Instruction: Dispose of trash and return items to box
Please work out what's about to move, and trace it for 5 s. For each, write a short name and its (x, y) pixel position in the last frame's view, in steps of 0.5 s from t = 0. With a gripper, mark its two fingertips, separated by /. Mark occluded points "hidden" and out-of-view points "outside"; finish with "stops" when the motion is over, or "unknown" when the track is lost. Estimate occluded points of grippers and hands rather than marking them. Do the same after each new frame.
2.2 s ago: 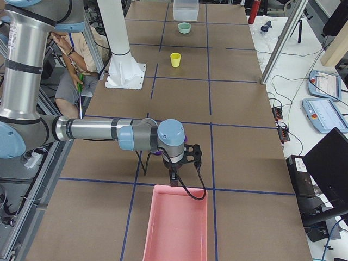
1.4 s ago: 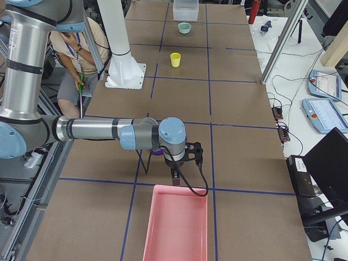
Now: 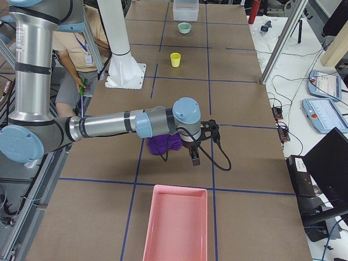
yellow cup: (176, 60) (176, 60) (175, 60) (175, 59) (176, 56) (183, 37) (190, 18) (195, 2) (192, 1) (188, 1) (183, 3)
robot's left gripper: (210, 2)/(206, 6) (195, 26)/(191, 29) (182, 44)/(182, 47) (174, 54)/(175, 57) (175, 56)/(175, 56) (186, 40)/(186, 40) (195, 17)/(195, 17) outside outside outside (183, 2)/(182, 3)
robot's right gripper: (191, 144)/(196, 162) (193, 143)/(198, 161) (192, 144)/(197, 162) (191, 145)/(196, 163) (191, 145)/(195, 164) (193, 143)/(198, 161) (199, 135)/(207, 152) (198, 135)/(206, 151) (198, 135)/(206, 151) stops

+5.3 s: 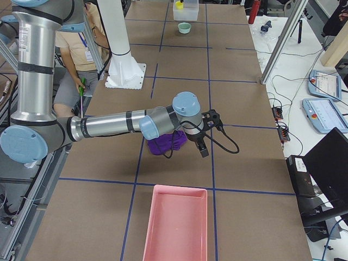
purple cloth: (166, 142) (166, 142) (166, 142) (166, 142) (166, 142) (166, 142) (171, 147) (181, 155) (185, 169) (181, 193) (178, 217)
robot's left gripper: (181, 5)/(181, 5) (183, 5)/(180, 6) (188, 1)/(184, 4) outside/(194, 0) outside outside outside outside outside stops
robot's right gripper: (197, 138)/(204, 154) (196, 138)/(204, 154) (197, 131)/(204, 147) (189, 119)/(193, 134) (178, 128)/(182, 141) (174, 135)/(178, 147) (175, 140)/(176, 144) (184, 148)/(185, 149) (191, 165)/(191, 166) (182, 203)/(183, 204) (183, 192)/(188, 206)

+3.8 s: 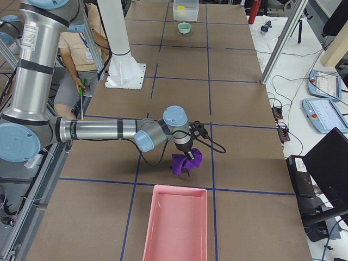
pale green bowl: (184, 28) (184, 28) (184, 28) (184, 28) (184, 28) (184, 28) (184, 27) (184, 24) (183, 22) (186, 14) (189, 2)
purple cloth: (186, 161) (183, 185) (179, 209) (176, 226) stops
robot's left gripper: outside outside outside outside/(202, 4) (200, 14)/(196, 18) (193, 20)/(191, 24) (190, 25)/(187, 29) (187, 28)/(186, 29) (185, 24)/(185, 24) (191, 11)/(191, 11) outside
robot's right gripper: (189, 158)/(190, 158) (185, 189)/(186, 190) (179, 201)/(184, 211) (191, 165)/(196, 185) (194, 146)/(199, 163) stops

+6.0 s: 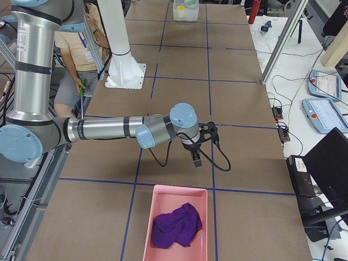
pale green bowl: (190, 2) (190, 4) (190, 7) stops
robot's left gripper: (194, 0)/(194, 1) outside/(193, 1) outside outside outside outside outside outside stops
robot's right gripper: (194, 146)/(199, 163) (194, 147)/(199, 165) (195, 147)/(200, 165) (189, 153)/(192, 170) (185, 155)/(185, 173) (184, 152)/(184, 171) (183, 153)/(183, 171) (184, 152)/(184, 170) (183, 152)/(184, 171) (180, 157)/(180, 175) (180, 157)/(179, 175)

